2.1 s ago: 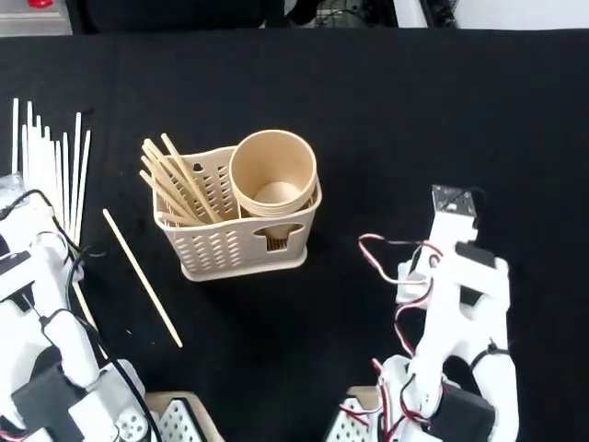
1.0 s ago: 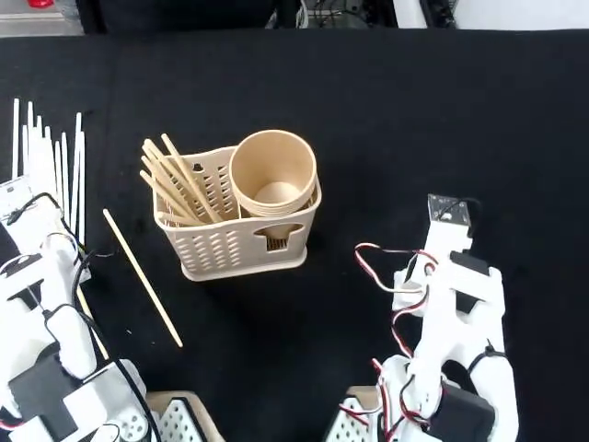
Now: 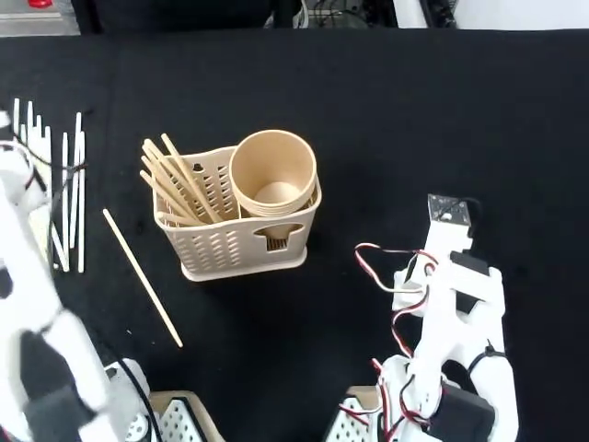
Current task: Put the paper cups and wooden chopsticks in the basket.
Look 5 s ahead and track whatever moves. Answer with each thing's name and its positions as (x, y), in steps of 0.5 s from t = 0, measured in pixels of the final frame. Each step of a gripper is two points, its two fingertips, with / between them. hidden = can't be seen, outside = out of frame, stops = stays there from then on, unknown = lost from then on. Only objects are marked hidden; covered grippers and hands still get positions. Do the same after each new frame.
beige plastic basket: (238, 214) (238, 214) (238, 214) (238, 214) (238, 214) (237, 214) (237, 214) (236, 214) (209, 232) (168, 293) (195, 289)
stack of paper cups: (273, 178) (273, 178) (273, 178) (273, 178) (272, 178) (271, 178) (271, 178) (269, 178) (221, 206) (128, 311) (186, 306)
wooden chopstick: (28, 212) (58, 151) (101, 135) (154, 149) (187, 163) (198, 168) (203, 168) (191, 169) (179, 192) (124, 235) (176, 229)
left gripper: (9, 182)/(18, 180) (32, 121)/(43, 118) (78, 111)/(90, 108) (141, 137)/(152, 134) (170, 160)/(192, 158) (172, 172)/(202, 170) (171, 177)/(202, 174) (140, 175)/(170, 168) (54, 183)/(87, 168) (20, 195)/(58, 192) (71, 178)/(107, 173)

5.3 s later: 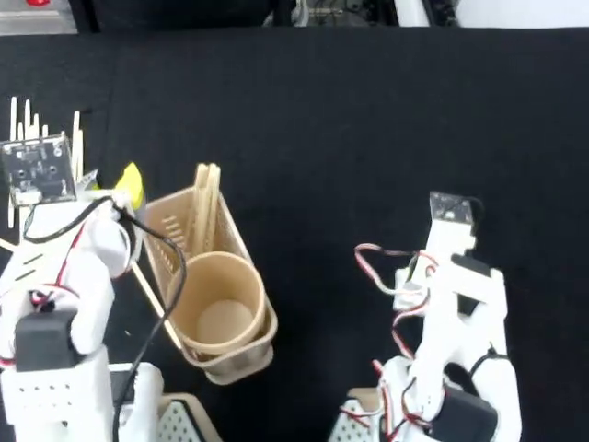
wooden chopstick: (204, 227) (212, 238) stops
wooden chopstick: (20, 250) hidden (20, 250) (25, 235) (26, 230) (26, 229) (23, 236) hidden hidden hidden (23, 231)
wooden chopstick: hidden (44, 204) (44, 204) (51, 203) (63, 196) stops
left gripper: (98, 169)/(133, 163) (29, 190)/(64, 182) (1, 212)/(4, 206) (0, 233)/(0, 210) (0, 230)/(0, 205) (0, 223)/(0, 205) (0, 222)/(0, 213) outside outside outside (2, 196)/(3, 191)

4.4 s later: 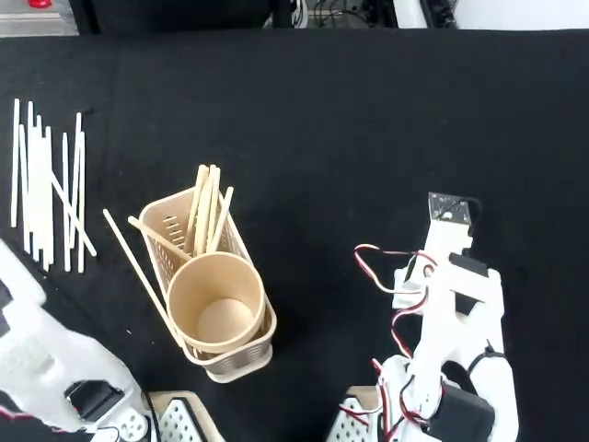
wooden chopstick: hidden (18, 241) (53, 165) (102, 172) (145, 187) (179, 210) (191, 221) stops
left gripper: outside (0, 204)/(0, 199) (13, 144)/(26, 139) (90, 166)/(106, 161) (128, 167)/(154, 165) (96, 187)/(137, 179) (60, 206)/(105, 195) (46, 214)/(88, 203) (56, 216)/(96, 205) (66, 219)/(103, 207) (75, 221)/(110, 210)

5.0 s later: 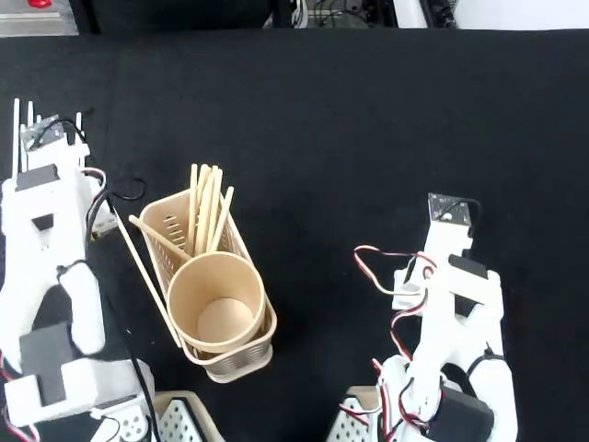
wooden chopstick: (145, 277) (146, 277) (136, 284) (121, 278) (53, 186) (148, 196) (164, 207) (179, 217) (189, 224) stops
left gripper: (75, 221)/(110, 210) (87, 225)/(117, 216) (99, 234)/(116, 229) (96, 224)/(105, 221) (31, 155)/(42, 150) (128, 185)/(148, 180) (86, 164)/(114, 158) (44, 143)/(80, 136) (30, 140)/(70, 131) (60, 163)/(98, 151) (76, 166)/(93, 161)

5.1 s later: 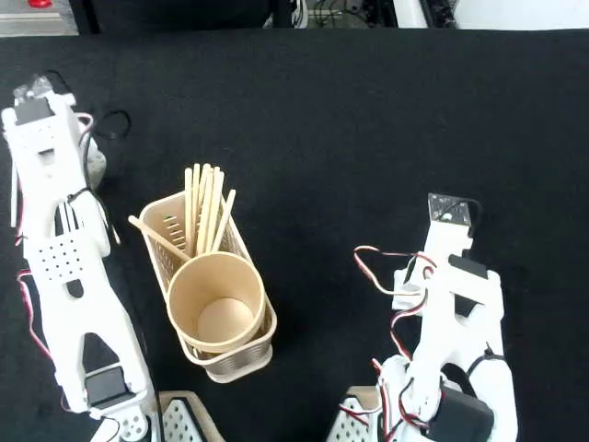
wooden chopstick: (95, 182) (73, 164) (53, 124) (69, 163) (160, 202) (224, 257) stops
left gripper: (78, 166)/(90, 162) (61, 145)/(70, 141) (48, 124)/(59, 121) (79, 186)/(93, 180) (126, 190)/(152, 188) (107, 201)/(156, 199) (46, 169)/(89, 162) (39, 163)/(72, 150) (47, 157)/(74, 146) (53, 161)/(71, 153) (55, 155)/(64, 151)

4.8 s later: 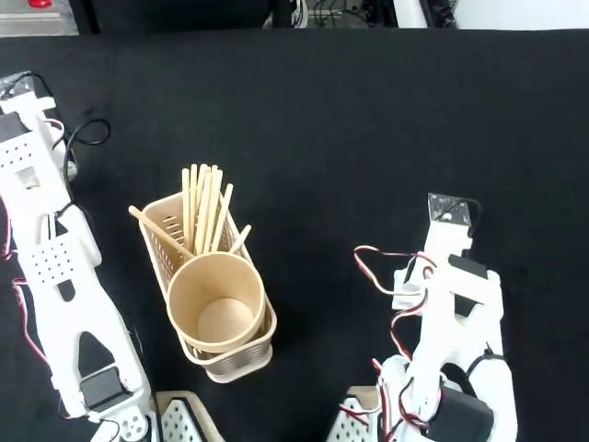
wooden chopstick: hidden hidden hidden (72, 125) (156, 196) (189, 245) stops
left gripper: (55, 160)/(64, 156) (54, 148)/(64, 144) (53, 137)/(64, 133) (69, 135)/(81, 132) (138, 172)/(155, 172) (119, 178)/(155, 177) (47, 157)/(82, 147) (40, 166)/(67, 157) (50, 176)/(73, 168) (53, 177)/(65, 172) (53, 177)/(63, 172)

